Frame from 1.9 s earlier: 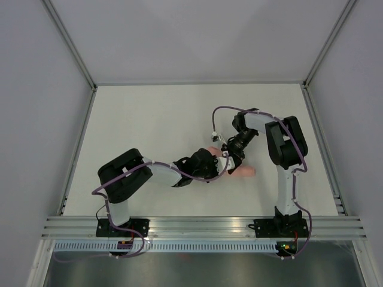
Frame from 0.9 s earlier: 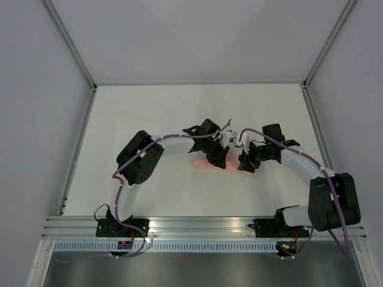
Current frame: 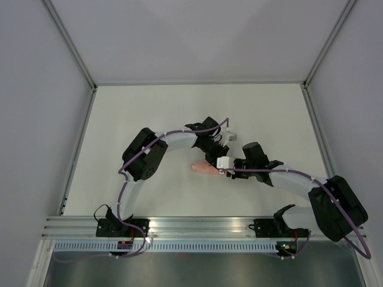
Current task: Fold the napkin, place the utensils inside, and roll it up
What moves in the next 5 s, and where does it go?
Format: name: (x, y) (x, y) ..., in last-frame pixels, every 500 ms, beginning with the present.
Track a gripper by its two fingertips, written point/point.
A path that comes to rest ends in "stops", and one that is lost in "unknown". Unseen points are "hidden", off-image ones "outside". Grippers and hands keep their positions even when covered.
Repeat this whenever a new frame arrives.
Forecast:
robot's left gripper: (222, 171)/(223, 173) (219, 167)/(222, 169) (205, 151)/(209, 153) (190, 143)/(198, 147) (211, 152)/(218, 164) (219, 158)/(223, 172) (225, 167)/(225, 171) stops
robot's right gripper: (231, 172)/(231, 167) (230, 170)/(230, 167) (229, 168)/(229, 165) (229, 165)/(229, 163) (228, 167)/(228, 166) (229, 170)/(229, 169) (230, 170)/(230, 169) (231, 169)/(232, 165) (239, 147)/(242, 142) (242, 163)/(245, 153) (232, 172)/(233, 160)

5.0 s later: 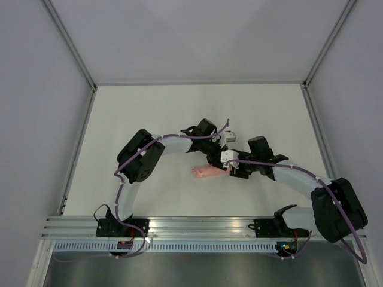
robot's left gripper: (226, 168)/(226, 170) (225, 168)/(226, 171) (216, 158)/(221, 163) (195, 135)/(204, 141) (201, 140)/(212, 150) (217, 156)/(222, 172) (221, 160)/(223, 170) (224, 163)/(225, 166) (224, 164)/(224, 166) (225, 169)/(225, 171) (225, 172)/(225, 173)
robot's right gripper: (233, 172)/(233, 160) (231, 169)/(231, 164) (231, 167)/(230, 164) (230, 166)/(230, 163) (230, 165)/(229, 163) (230, 165)/(230, 163) (230, 166)/(230, 164) (232, 167)/(231, 164) (235, 154)/(236, 147) (239, 168)/(241, 156) (232, 179)/(232, 166)

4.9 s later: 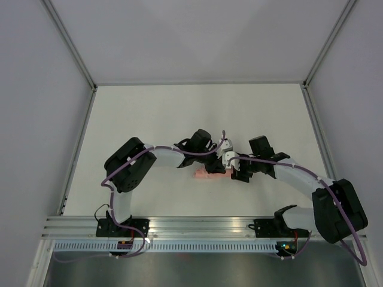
rolled pink napkin: (226, 172) (225, 173) (225, 173) (224, 167) (219, 160) (212, 154) (209, 152) (208, 152) (208, 150) (209, 144) (213, 141)
robot's left gripper: (225, 171)/(225, 172) (225, 173)/(225, 174) (218, 166)/(221, 171) (199, 140)/(204, 144) (179, 140)/(186, 140) (188, 154)/(196, 153) (192, 150)/(200, 147) (191, 149)/(199, 146) (191, 147)/(198, 144) (194, 140)/(201, 137) (200, 133)/(208, 130)
robot's right gripper: (232, 178)/(232, 165) (230, 177)/(229, 168) (230, 173)/(230, 169) (228, 169)/(228, 165) (221, 162)/(222, 159) (212, 157)/(214, 154) (208, 156)/(210, 154) (207, 155)/(210, 153) (210, 156)/(214, 151) (212, 152)/(216, 147) (221, 143)/(226, 137)

